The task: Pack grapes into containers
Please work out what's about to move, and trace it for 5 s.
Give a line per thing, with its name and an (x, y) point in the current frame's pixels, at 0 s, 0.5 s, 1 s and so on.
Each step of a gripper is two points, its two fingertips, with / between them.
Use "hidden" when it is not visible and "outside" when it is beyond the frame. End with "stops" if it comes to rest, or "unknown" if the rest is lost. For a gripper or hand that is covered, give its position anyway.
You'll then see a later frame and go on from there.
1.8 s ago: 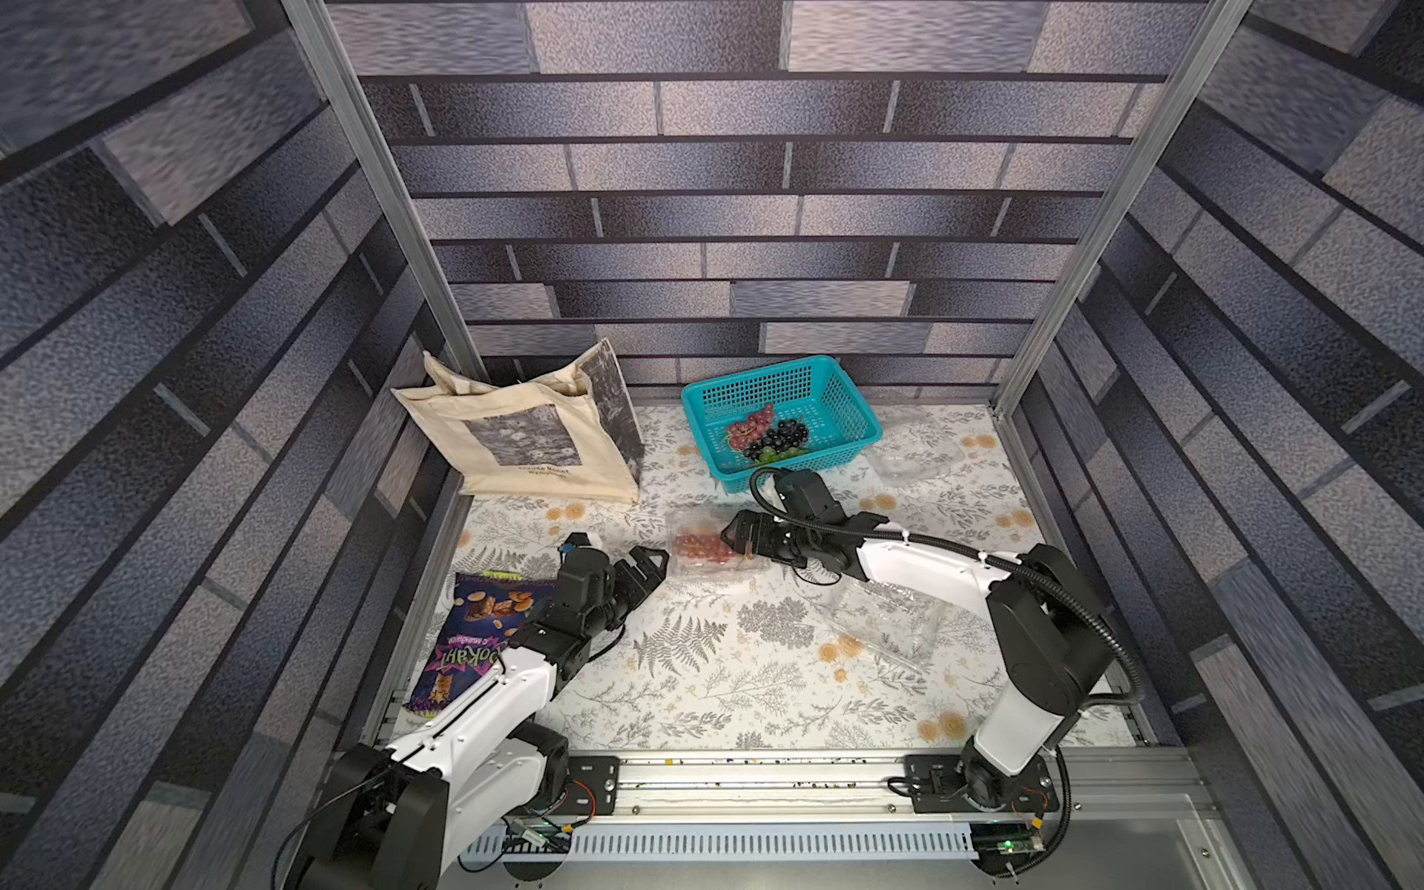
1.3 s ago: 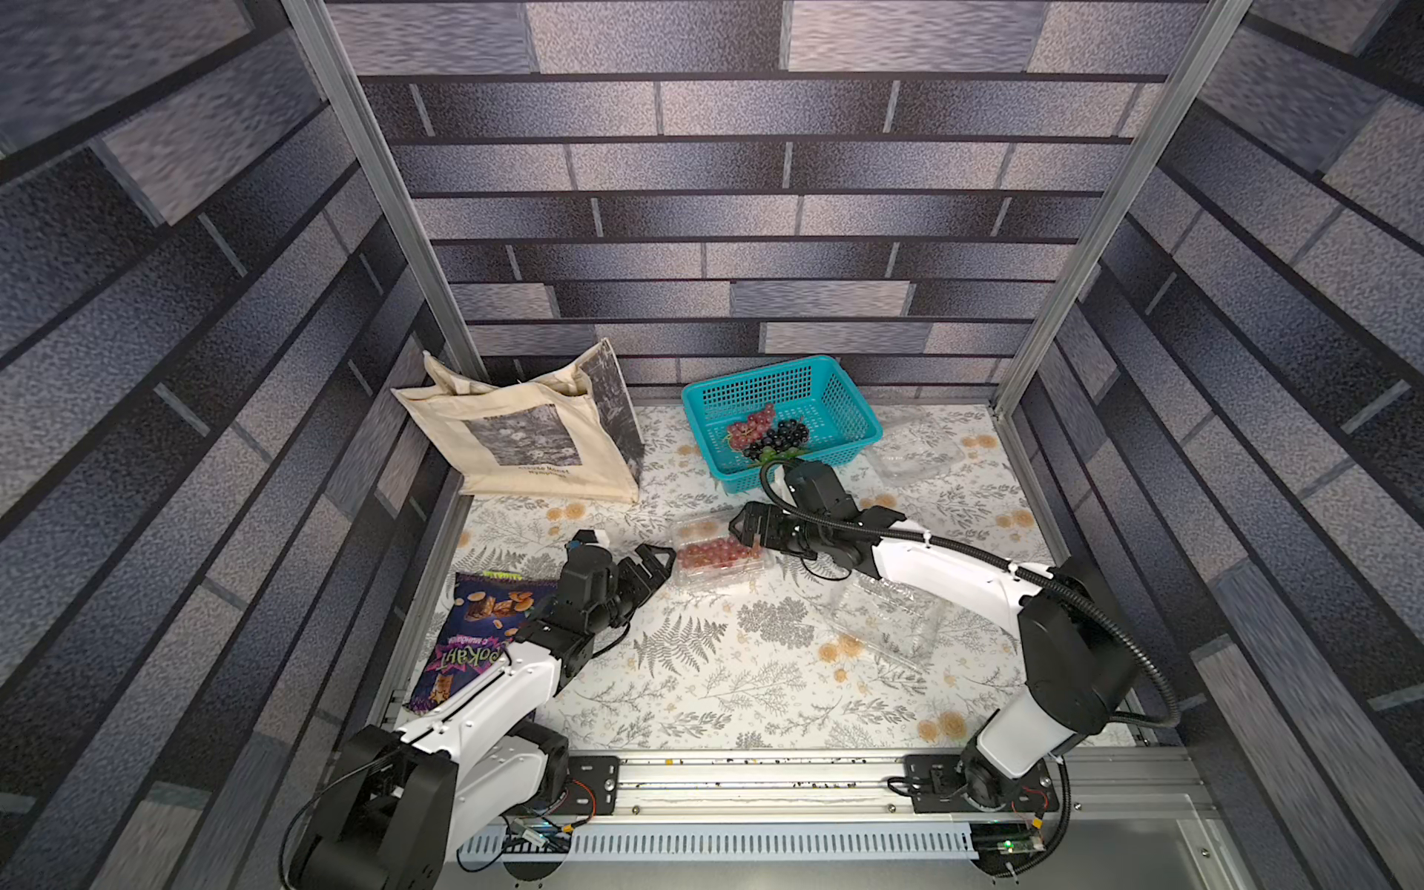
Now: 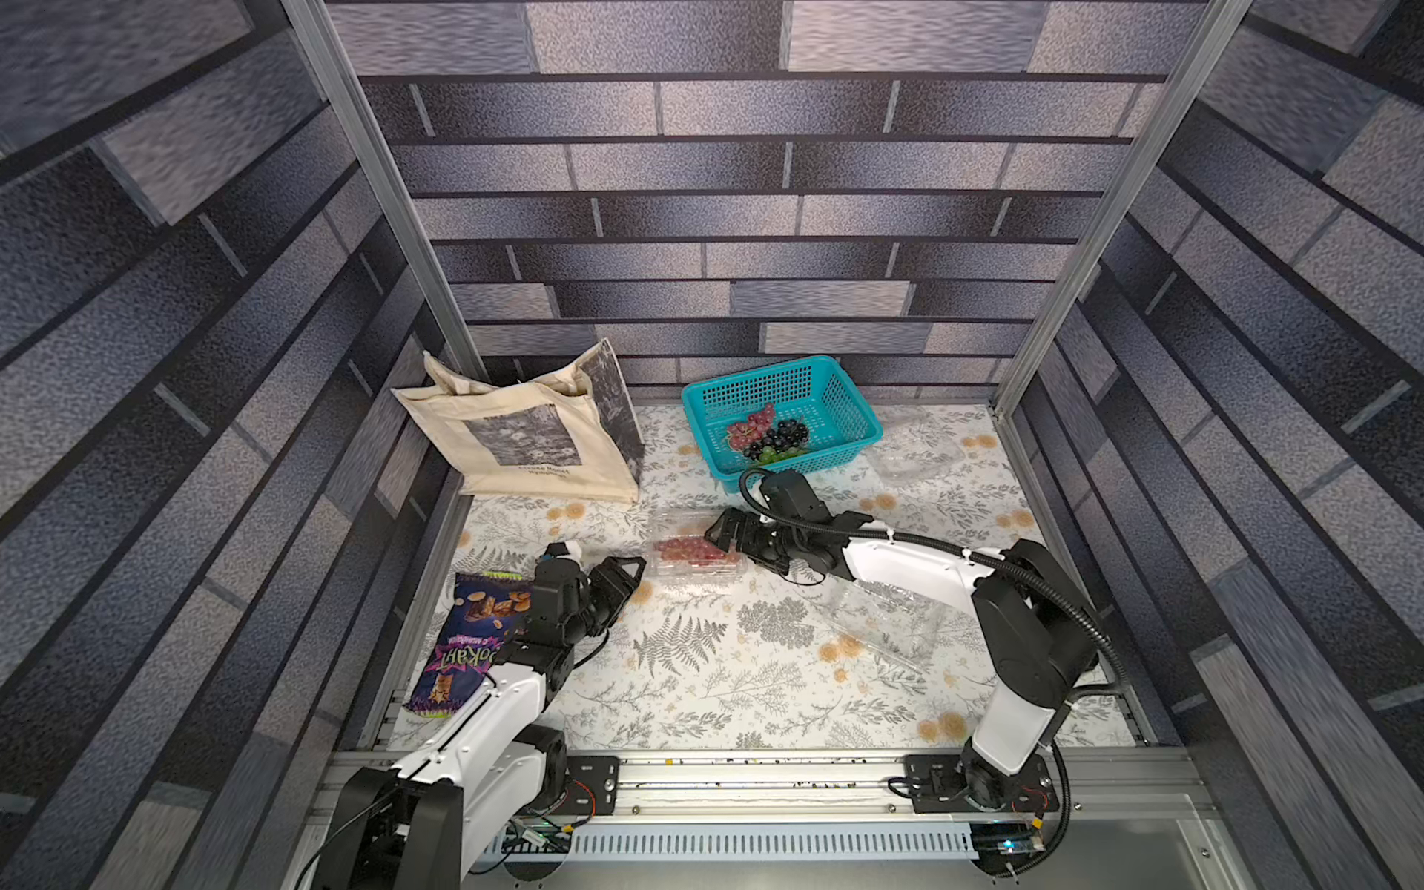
robot's left gripper: (630, 587)/(645, 563) (640, 582)/(649, 568) (648, 585)/(655, 574) (649, 583)/(656, 573) (646, 578)/(651, 569) (646, 575)/(651, 567) (649, 569)/(652, 564) (654, 564)/(656, 560) (657, 563)/(659, 560) (639, 576)/(660, 550) (616, 574)/(643, 538)

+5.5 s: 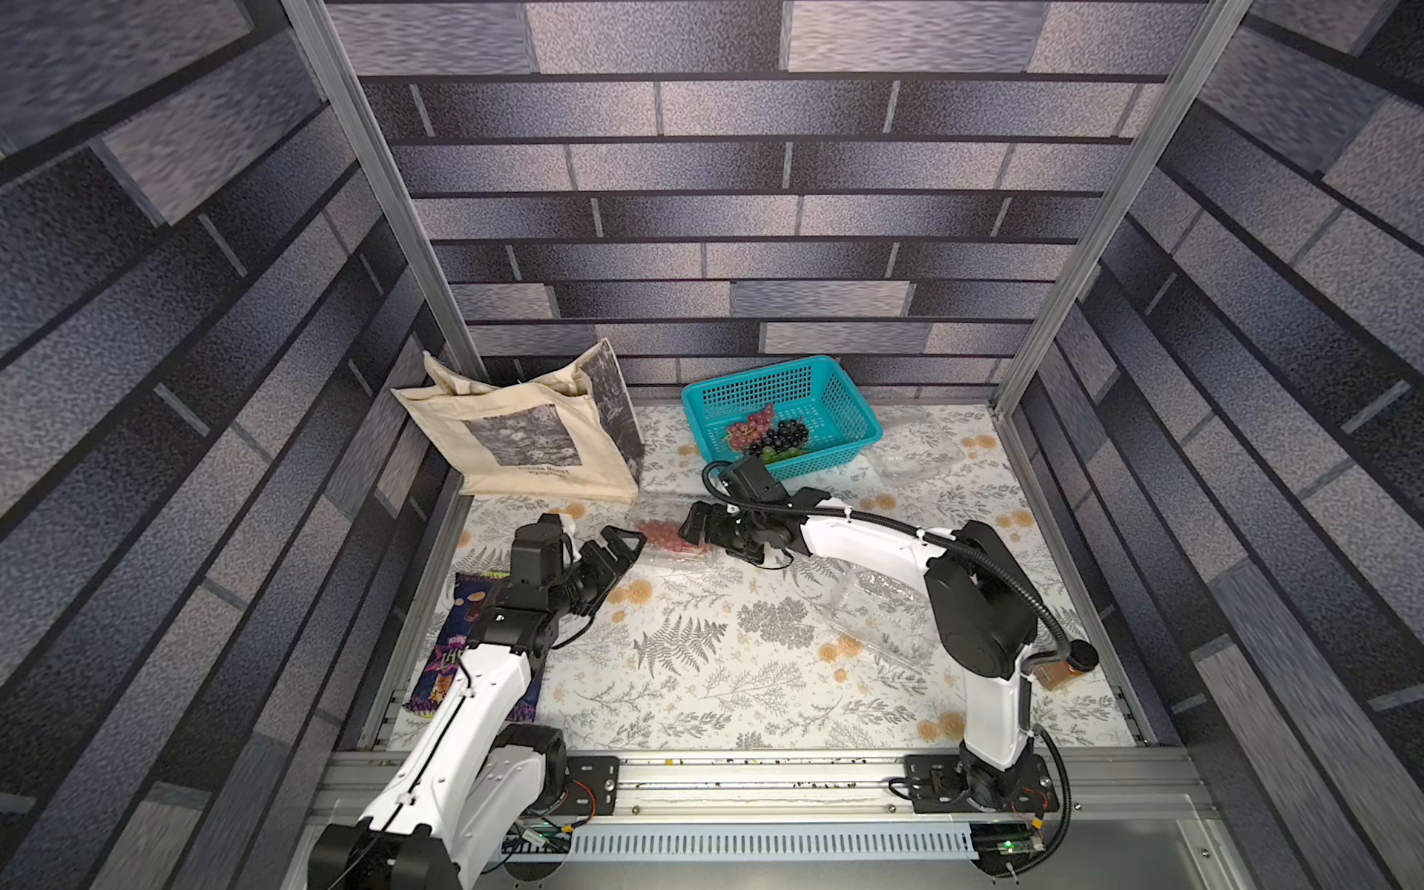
clear plastic clamshell: (888, 601) (887, 599) (886, 596) (886, 594) (886, 594) (881, 595) (870, 587) (841, 537) (805, 518) (786, 534) (785, 556)
robot's left gripper: (615, 576)/(644, 538) (629, 560)/(663, 531) (678, 533)/(718, 518) (699, 521)/(738, 506) (704, 524)/(743, 509) (705, 526)/(743, 512) (683, 524)/(721, 508) (660, 522)/(697, 503) (658, 521)/(694, 501) (656, 530)/(692, 508) (651, 540)/(686, 518)
robot's right gripper: (682, 531)/(726, 547) (798, 485)/(850, 500) (895, 581)/(955, 604) (907, 634)/(964, 657) (915, 606)/(939, 615) (918, 604)/(935, 608) (923, 597)/(925, 598) (905, 536)/(907, 537) (843, 531)/(845, 531) (830, 552)/(831, 552) (820, 547)/(838, 550)

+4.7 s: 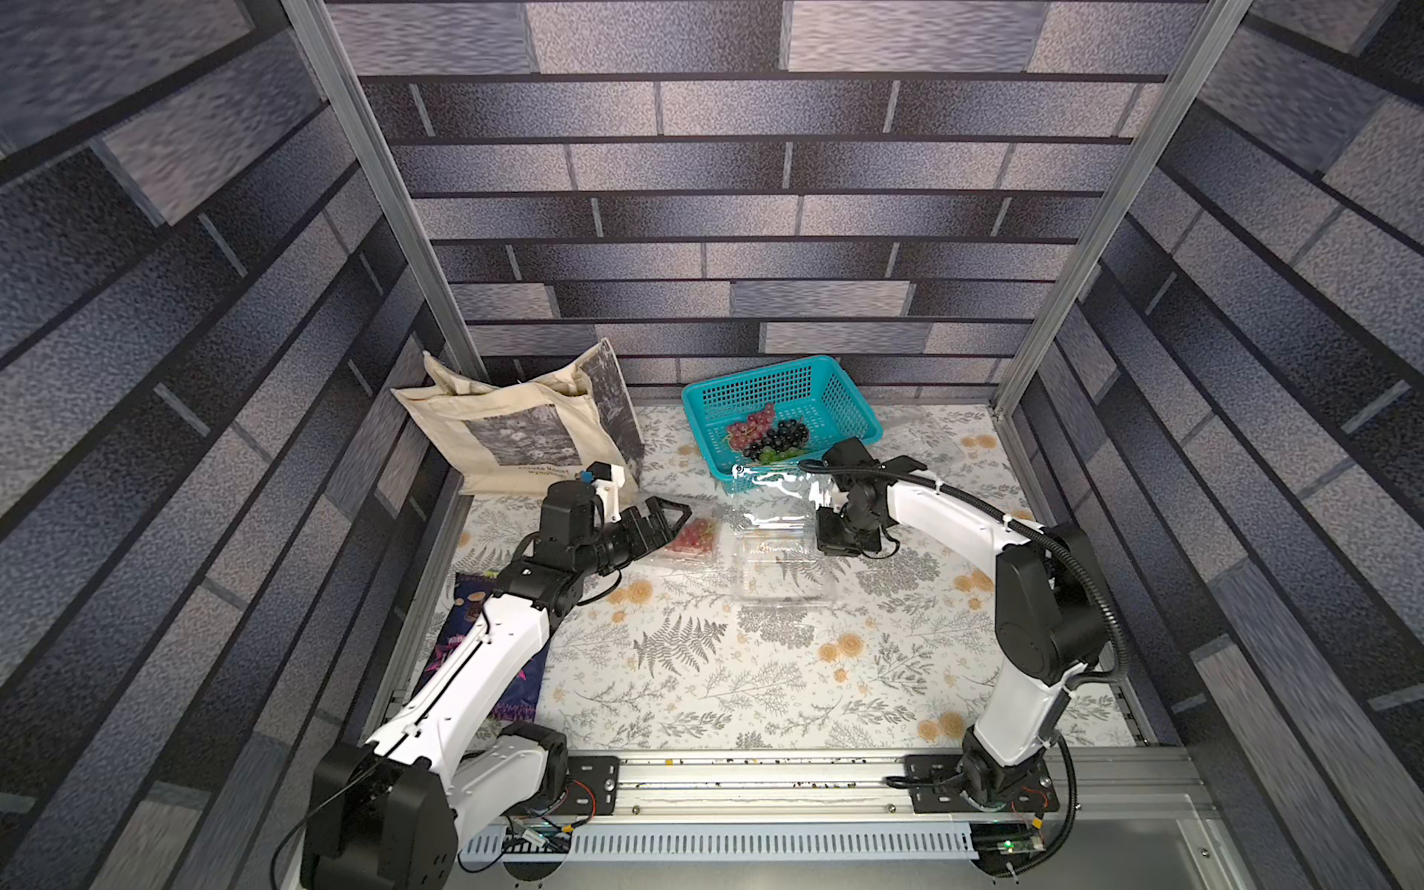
clear plastic clamshell: (781, 536) (788, 570) stops
robot's left gripper: (654, 533)/(690, 512) (651, 546)/(686, 523) (649, 548)/(686, 524) (653, 491)/(691, 465) (667, 458)/(704, 434) (683, 452)/(721, 431) (726, 426)/(766, 413) (729, 427)/(767, 409) (731, 450)/(771, 433) (737, 453)/(777, 437) (761, 440)/(799, 424)
robot's right gripper: (826, 552)/(829, 552) (817, 540)/(846, 546) (792, 448)/(845, 457) (802, 435)/(849, 442) (809, 431)/(853, 439) (810, 447)/(854, 457) (788, 431)/(831, 439) (782, 431)/(824, 439) (798, 451)/(839, 463) stops

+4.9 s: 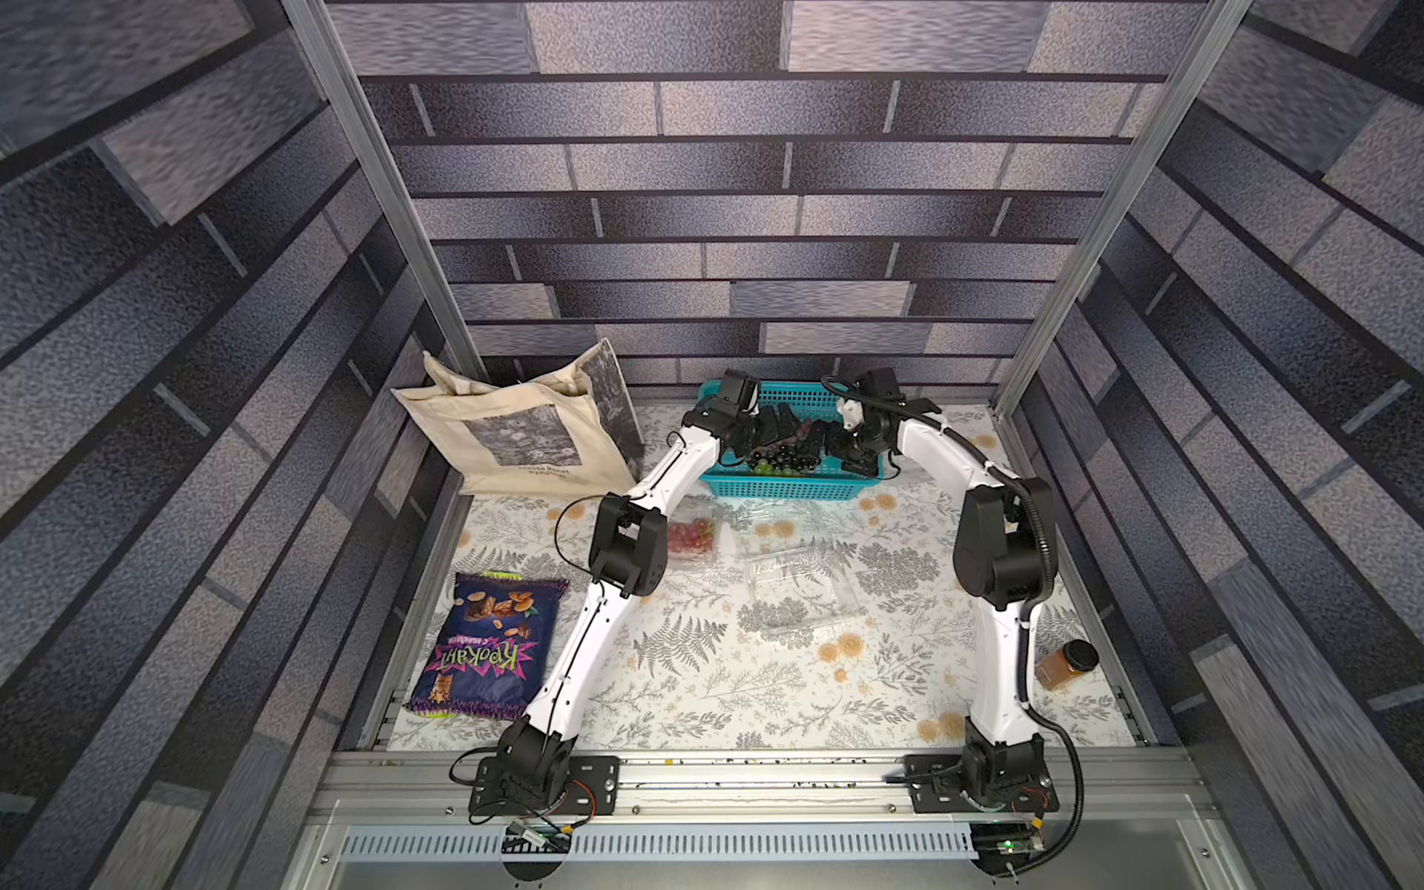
black grape bunch: (790, 456) (788, 458) (788, 458) (788, 458) (788, 458) (788, 458) (788, 456) (817, 443) (814, 459) (805, 499) (793, 551)
robot's left gripper: (761, 440)/(799, 424) (744, 431)/(783, 417) (755, 412)/(798, 406) (743, 441)/(784, 434) (746, 435)/(786, 428) (746, 436)/(787, 430) (749, 437)/(790, 431) (733, 420)/(776, 413) (726, 465)/(771, 462) (703, 504)/(749, 501) (682, 516)/(730, 512)
robot's right gripper: (803, 450)/(843, 465) (811, 430)/(845, 447) (806, 440)/(831, 452) (810, 436)/(824, 446) (811, 442)/(819, 448) (813, 436)/(819, 440) (816, 439)/(817, 440) (827, 410)/(828, 411) (828, 397)/(829, 398) (812, 461)/(813, 462) (799, 525)/(801, 525)

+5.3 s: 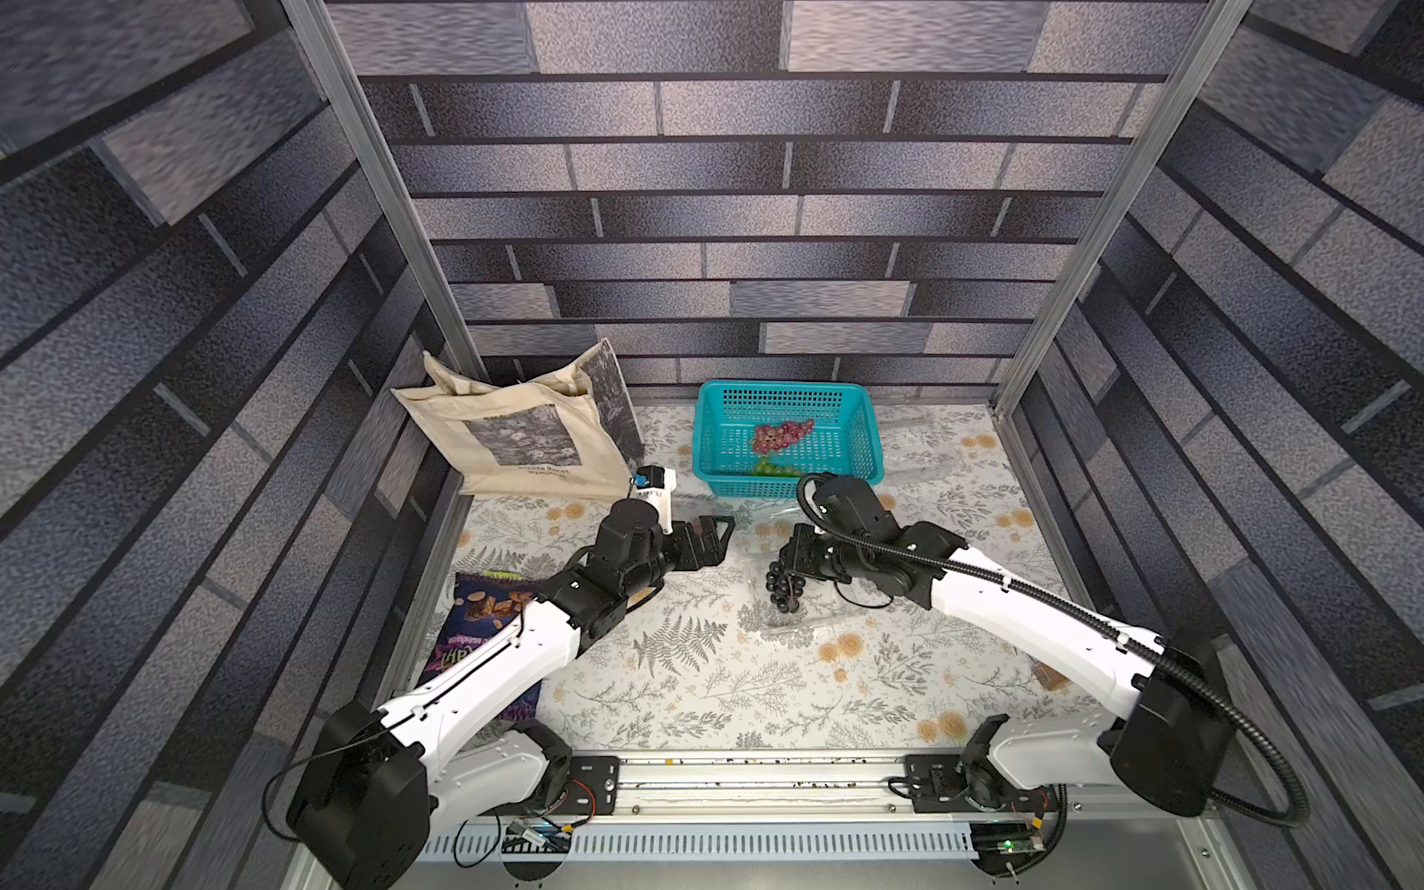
clear plastic clamshell: (790, 570) (785, 570) (785, 570) (785, 570) (786, 570) (793, 569) (817, 569) (836, 572) stops
black grape bunch: (785, 581) (779, 603) (785, 599) (791, 597) (793, 596) (800, 595) (829, 596) (851, 601) stops
robot's left gripper: (687, 527)/(734, 524) (719, 554)/(767, 563) (720, 563)/(769, 573) (714, 573)/(764, 582) (711, 589)/(761, 597) (737, 609)/(786, 618) (810, 617)/(859, 630) (776, 597)/(824, 607) (752, 591)/(800, 599) (733, 595)/(781, 601) (711, 585)/(758, 585)
robot's right gripper: (781, 554)/(782, 554) (794, 574)/(796, 575) (809, 565)/(810, 566) (802, 559)/(824, 563) (807, 566)/(858, 579) (826, 588)/(876, 607) (857, 575)/(904, 602) (871, 582)/(920, 611) (884, 608)/(923, 631) (878, 575)/(903, 583) (868, 560)/(880, 561)

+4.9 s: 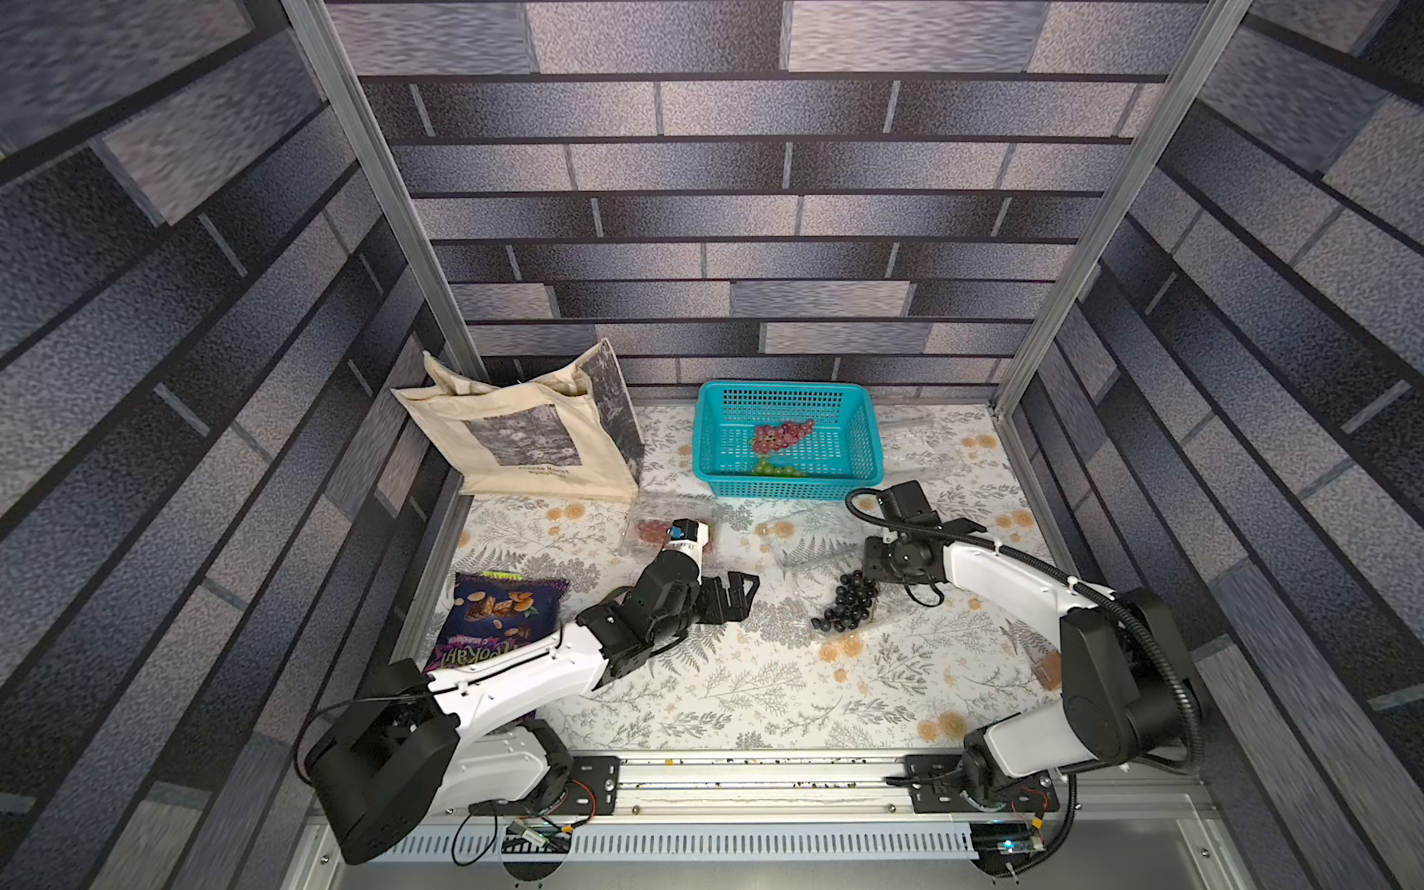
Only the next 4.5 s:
clear plastic clamshell: (832, 574) (820, 566) (809, 558) (800, 562) (797, 560) (797, 559) (795, 560) (792, 561) (786, 560) (779, 559)
black grape bunch: (848, 603) (833, 592) (821, 583) (813, 590) (809, 589) (808, 588) (808, 587) (806, 587) (798, 586) (787, 584)
robot's left gripper: (711, 584)/(758, 584) (706, 587)/(753, 585) (716, 583)/(763, 577) (711, 565)/(755, 551) (728, 559)/(769, 542) (738, 554)/(777, 538) (735, 553)/(775, 536) (729, 550)/(769, 531) (734, 543)/(773, 522) (732, 532)/(770, 511)
robot's right gripper: (870, 565)/(886, 567) (861, 551)/(866, 551) (858, 550)/(860, 550) (841, 549)/(843, 549) (837, 549)/(839, 549) (835, 548)/(836, 547) (836, 543)/(837, 543) (832, 543)/(833, 542) (828, 539)/(829, 539) (818, 536)/(819, 535)

